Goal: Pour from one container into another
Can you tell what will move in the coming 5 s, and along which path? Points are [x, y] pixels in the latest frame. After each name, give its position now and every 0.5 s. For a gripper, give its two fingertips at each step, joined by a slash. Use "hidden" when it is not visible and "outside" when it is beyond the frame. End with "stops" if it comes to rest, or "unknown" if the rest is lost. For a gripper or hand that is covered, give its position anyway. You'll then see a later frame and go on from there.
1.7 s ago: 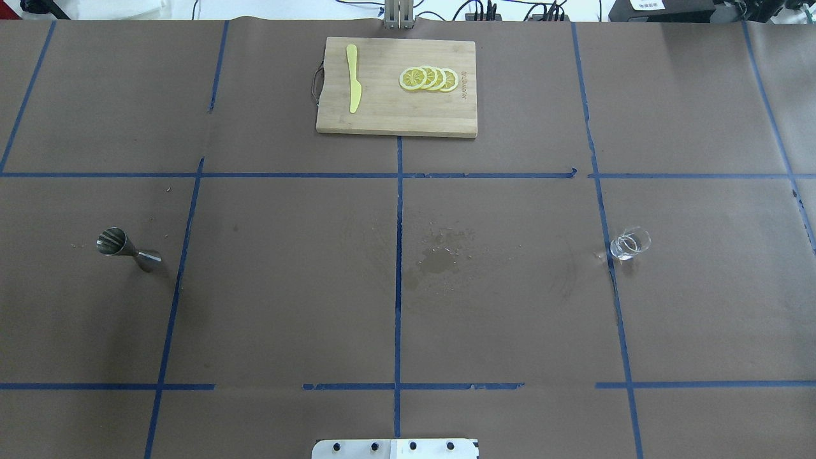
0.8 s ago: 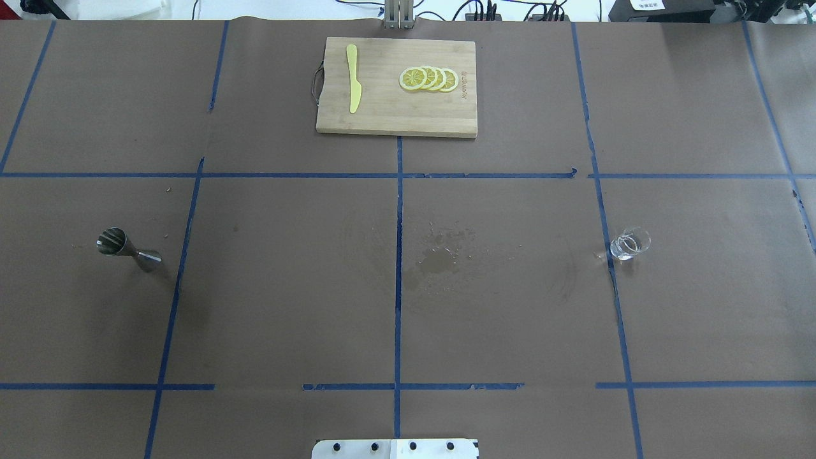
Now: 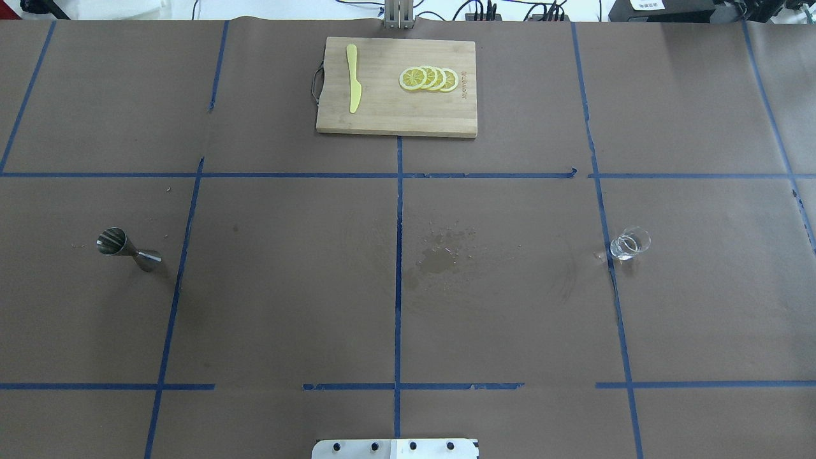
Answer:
robot's left gripper: outside outside/[39, 117] outside/[6, 189] [13, 244]/[66, 239] [77, 311]/[129, 300] [105, 322]/[158, 307] [112, 306]/[164, 291] [103, 293]/[154, 278] [102, 285]/[152, 270] [109, 270]/[158, 256] [101, 249]/[151, 235]
robot's right gripper: outside outside outside outside [811, 195]/outside [791, 198]/outside [762, 222]/outside [739, 247]/[797, 259] [724, 260]/[781, 273] [720, 266]/[777, 280] [718, 267]/[775, 281]

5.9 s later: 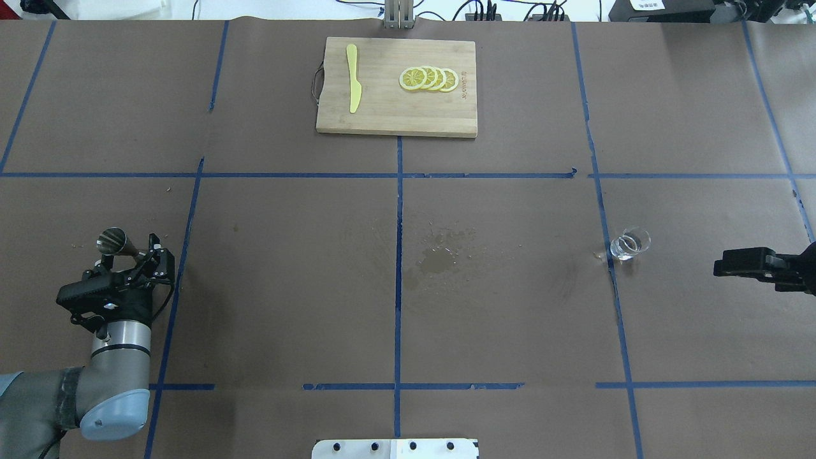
steel jigger: [129, 250] [129, 250] [139, 235] [155, 211] [171, 187] [196, 174] [227, 173] [248, 172] [259, 172] stops
robot's left gripper: [111, 248]/[154, 236] [115, 244]/[150, 235] [127, 239]/[146, 234] [132, 212]/[143, 209] [161, 176]/[173, 173] [209, 164]/[221, 162] [235, 166]/[248, 165] [261, 162]/[274, 164] [271, 164]/[283, 166] stops
robot's right gripper: [716, 269]/[774, 283] [716, 270]/[774, 284] [716, 271]/[773, 285] [711, 276]/[769, 289] [696, 279]/[753, 289] [669, 282]/[725, 289] [662, 275]/[719, 281] [661, 268]/[717, 274] [650, 265]/[703, 268] [629, 258]/[681, 259] [609, 255]/[658, 256]

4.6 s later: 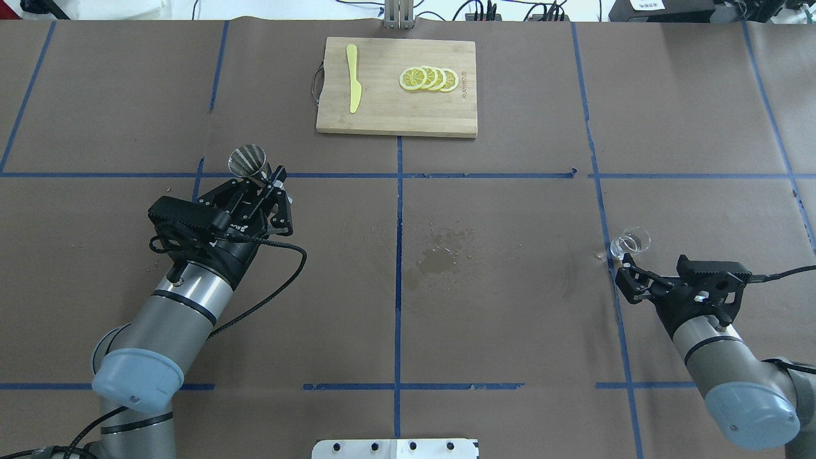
steel jigger: [261, 175] [261, 178] [261, 180] [261, 181] [261, 181] [260, 181] [259, 181] [259, 181] [262, 182] [279, 200] [307, 230]
small clear glass cup: [630, 244] [630, 244] [630, 244] [630, 244] [630, 244] [630, 244] [630, 244] [628, 240] [624, 229] [612, 207] [584, 186]
robot's left gripper: [271, 166]/[283, 169] [271, 168]/[283, 171] [271, 170]/[283, 173] [269, 171]/[281, 174] [268, 171]/[280, 174] [267, 172]/[278, 175] [266, 171]/[278, 175] [266, 171]/[278, 174] [270, 172]/[282, 175] [282, 182]/[293, 185] [316, 229]/[327, 233]
robot's right gripper: [626, 256]/[677, 257] [607, 255]/[656, 256] [611, 253]/[660, 254] [610, 246]/[659, 247] [603, 240]/[650, 242] [604, 236]/[652, 238] [612, 233]/[640, 235] [611, 231]/[637, 233] [606, 221]/[631, 221] [592, 200]/[620, 196] [568, 185]/[597, 175]

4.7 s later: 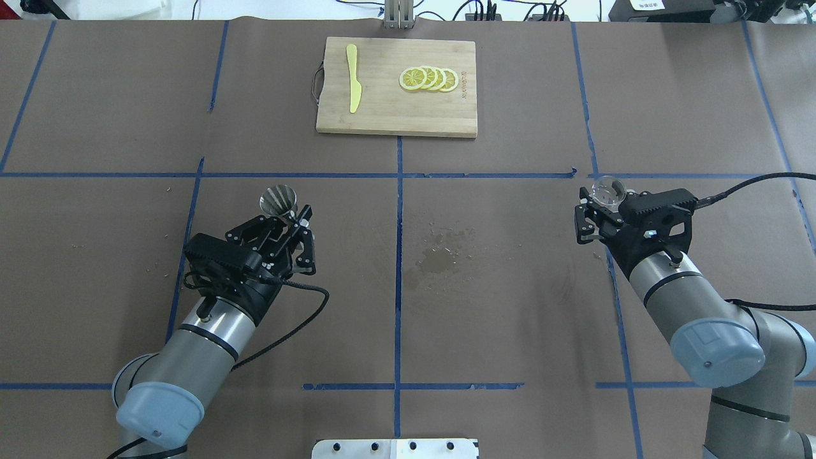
steel jigger: [289, 213] [324, 247] [366, 271] [393, 261] [408, 247] [424, 243] [437, 241] [441, 235] [438, 229] stops
small clear glass cup: [604, 194] [565, 178] [525, 169] [509, 167] [507, 163] [508, 160] [502, 158] [495, 164] [490, 174] stops
robot's left gripper: [298, 204]/[309, 208] [333, 247]/[344, 251] [378, 270]/[388, 277] [403, 263]/[412, 272] [417, 241]/[425, 250] [428, 239]/[437, 247] [445, 237]/[454, 245] [448, 232]/[456, 240] [443, 224]/[451, 233] stops
robot's right gripper: [583, 191]/[611, 185] [545, 177]/[574, 164] [502, 172]/[529, 154] [491, 170]/[515, 149] [493, 170]/[516, 146] [497, 168]/[519, 143] [488, 162]/[509, 136] [485, 169]/[504, 143] [480, 181]/[499, 154] stops

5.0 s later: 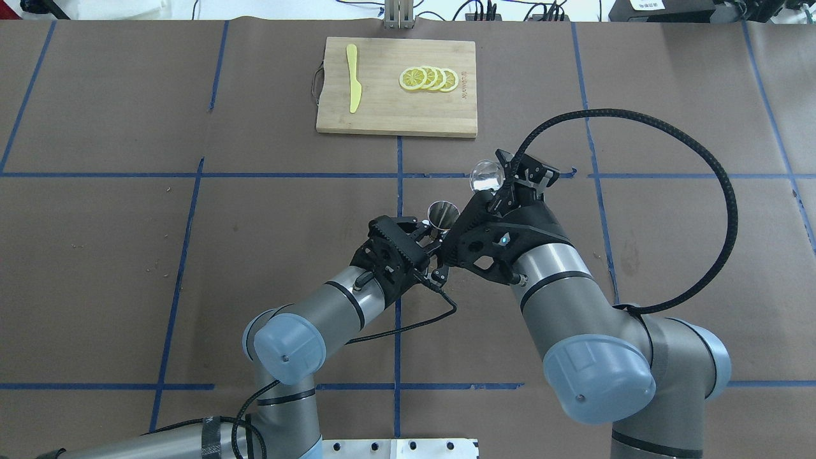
steel jigger: [440, 227] [444, 229] [452, 233] stops
small clear glass cup: [487, 180] [479, 185] [472, 185] [474, 181] [475, 181] [475, 184] stops
robot's left gripper: [444, 222]/[452, 231] [447, 223]/[456, 231] [456, 230]/[464, 238] stops

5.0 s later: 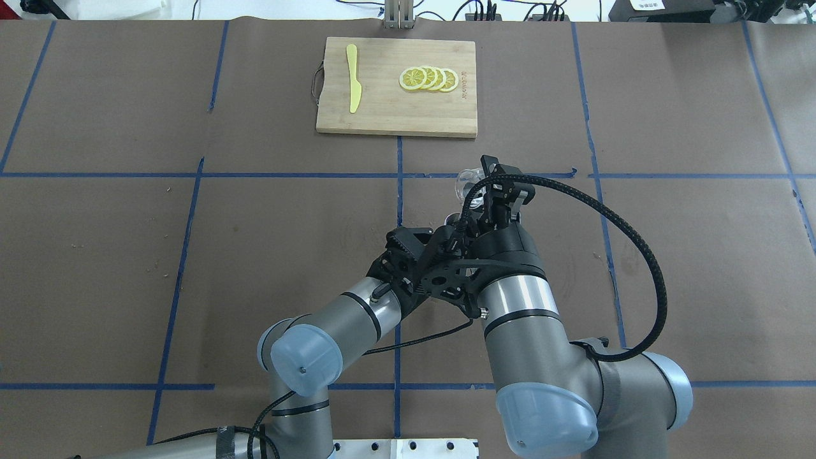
steel jigger: [456, 237] [455, 237] [452, 236] [439, 227] [403, 205] [342, 179] [272, 148] [203, 140] [131, 150] [123, 166] [125, 190]
small clear glass cup: [472, 189] [471, 190] [474, 182] [493, 155] [518, 139] [549, 132] [593, 125] [617, 115] [624, 108] [625, 107] [628, 113]
robot's left gripper: [459, 234]/[468, 242] [459, 233]/[467, 242] [456, 233]/[464, 241] [455, 226]/[464, 234] [420, 206]/[429, 213] [348, 170]/[359, 175] [271, 136]/[282, 138] [194, 131]/[206, 131] [131, 149]/[144, 146] [128, 167]/[139, 162] [125, 189]/[135, 184]
robot's right gripper: [471, 186]/[486, 161] [467, 187]/[486, 163] [464, 181]/[488, 158] [480, 147]/[512, 126] [497, 128]/[534, 115] [523, 129]/[559, 121] [583, 124]/[618, 118] [599, 110]/[634, 105] [600, 107]/[635, 103] [600, 105]/[635, 102] [602, 115]/[636, 115]

